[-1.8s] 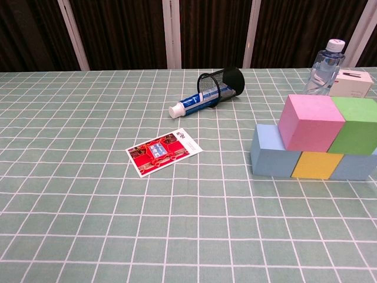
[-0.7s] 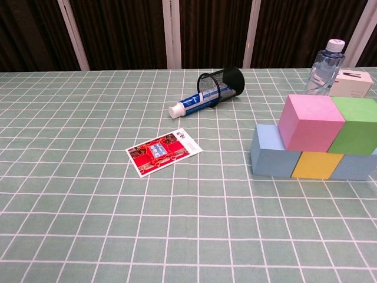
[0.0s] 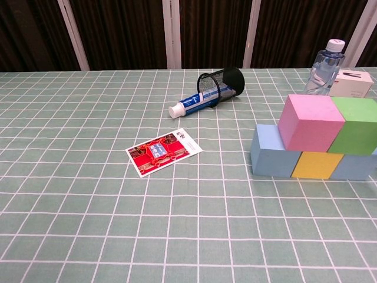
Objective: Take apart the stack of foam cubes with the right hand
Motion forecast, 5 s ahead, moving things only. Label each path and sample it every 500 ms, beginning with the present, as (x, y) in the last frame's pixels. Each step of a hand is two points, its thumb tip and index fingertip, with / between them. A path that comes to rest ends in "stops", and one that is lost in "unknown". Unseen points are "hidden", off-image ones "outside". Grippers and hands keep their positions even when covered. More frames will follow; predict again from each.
green foam cube: (352, 126) (352, 126) (352, 124) (356, 112) (335, 121) (333, 126) stops
blue foam cube: (352, 154) (352, 154) (352, 152) (362, 144) hidden hidden hidden hidden hidden hidden hidden
black five-fingered robot hand: outside (361, 166)/(362, 129) (346, 166)/(345, 130) (356, 151)/(357, 122) outside outside outside outside outside outside outside

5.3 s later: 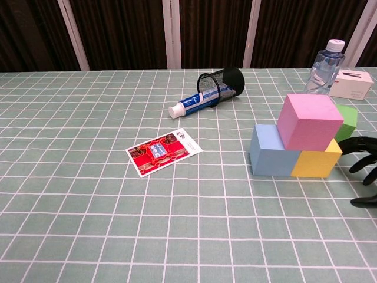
pink foam cube: (309, 121) (309, 121) (309, 121) (309, 122) (299, 109) (246, 123) stops
green foam cube: (333, 126) (333, 126) (331, 124) (331, 124) hidden (355, 119) (353, 123) stops
yellow foam cube: (312, 151) (312, 151) (312, 151) (313, 153) (349, 118) (376, 81) (349, 92) (335, 157) (341, 192) (345, 203) (345, 203)
black five-fingered robot hand: (352, 202)/(336, 147) (331, 175)/(321, 127) (308, 163)/(309, 128) (307, 162)/(311, 132) (342, 127)/(344, 101) outside (357, 99)/(353, 77) (344, 173)/(326, 128) (353, 208)/(324, 151) outside outside

